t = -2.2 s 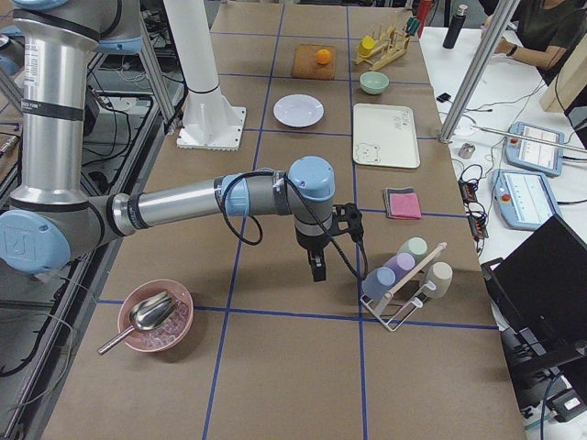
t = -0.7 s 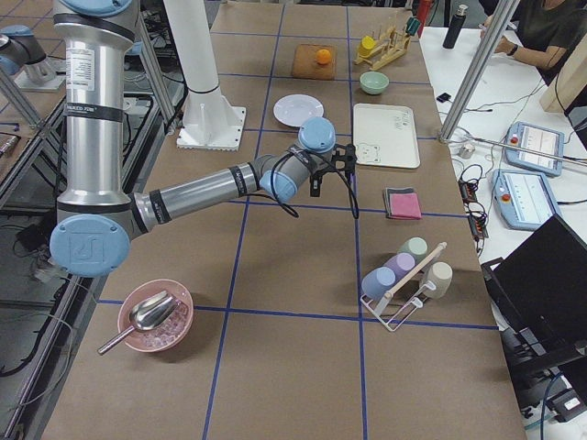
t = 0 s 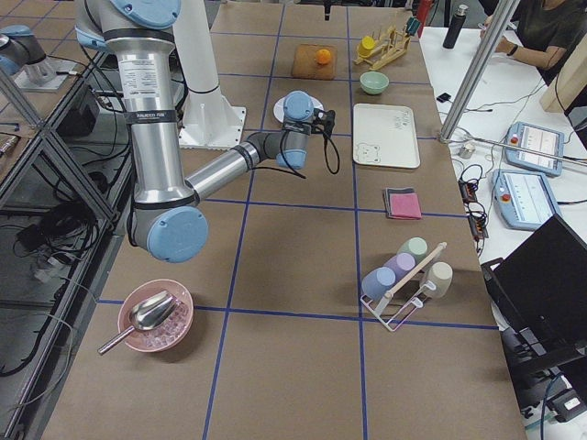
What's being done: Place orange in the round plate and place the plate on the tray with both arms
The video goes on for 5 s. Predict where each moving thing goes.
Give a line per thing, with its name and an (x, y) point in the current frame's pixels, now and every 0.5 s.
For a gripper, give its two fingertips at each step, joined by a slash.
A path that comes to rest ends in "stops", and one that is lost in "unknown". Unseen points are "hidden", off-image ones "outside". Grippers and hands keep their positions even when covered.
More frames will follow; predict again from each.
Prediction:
orange: (323, 57) (323, 57) (323, 57) (323, 57) (323, 59) (324, 63) (325, 66) (317, 75) (309, 85) (301, 94) (302, 97)
left gripper: (300, 144)/(301, 140) (286, 131)/(287, 127) (282, 127)/(283, 124) (278, 124)/(279, 121) (280, 123)/(281, 120) (284, 123)/(285, 119) (288, 123)/(289, 119) (290, 123)/(291, 119) (292, 124)/(293, 120) stops
right gripper: (327, 20)/(327, 16) (326, 36)/(326, 32) (326, 47)/(326, 42) (326, 57)/(326, 51) (327, 62)/(326, 55) (329, 66)/(327, 59) (331, 70)/(328, 63) (324, 80)/(321, 72) (316, 89)/(313, 82) (308, 98)/(305, 91) (309, 102)/(305, 95)

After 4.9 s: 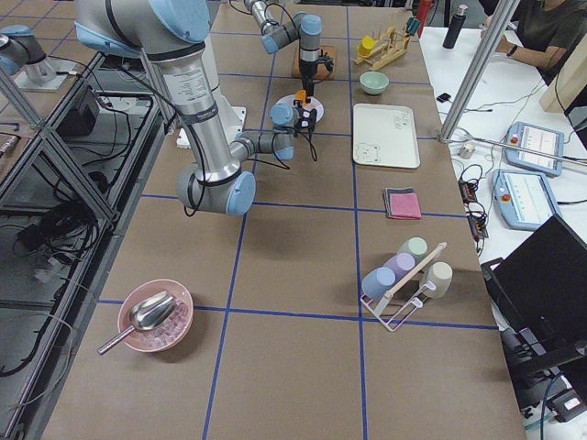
orange: (302, 96) (302, 98) (302, 100) (303, 101) (304, 102) (304, 101) (311, 98) (324, 93) (342, 97) (365, 108) (388, 120)
white round plate: (298, 110) (298, 110) (298, 109) (299, 109) (299, 108) (300, 106) (306, 101) (319, 96) (337, 98) (360, 110) (383, 122)
left gripper: (295, 125)/(295, 120) (296, 124)/(296, 120) (297, 122)/(297, 119) (297, 121)/(297, 118) (297, 119)/(297, 117) (298, 116)/(298, 113) (303, 111)/(303, 108) (313, 104)/(313, 101) (329, 104)/(329, 102) (350, 113)/(350, 110) (370, 122)/(371, 119)
right gripper: (309, 102)/(305, 94) (310, 103)/(305, 95) (309, 103)/(305, 96) (308, 104)/(305, 97) (309, 101)/(307, 94) (314, 85)/(313, 80) (320, 74)/(319, 68) (325, 66)/(324, 61) (329, 60)/(328, 56) (330, 58)/(330, 54) (331, 56)/(331, 52)

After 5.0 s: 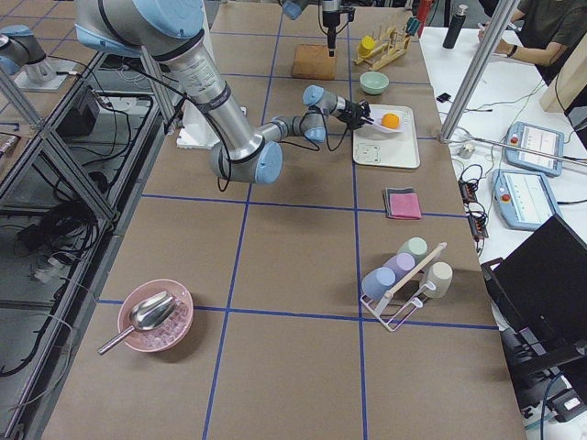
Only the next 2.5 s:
left gripper: (372, 123)/(373, 120) (369, 131)/(369, 128) (365, 139)/(365, 136) (362, 150)/(362, 146) (363, 179)/(366, 174) (364, 204)/(371, 200)
right gripper: (331, 56)/(331, 51) (330, 51)/(330, 47) (330, 46)/(330, 42) (329, 42)/(329, 38) outside outside

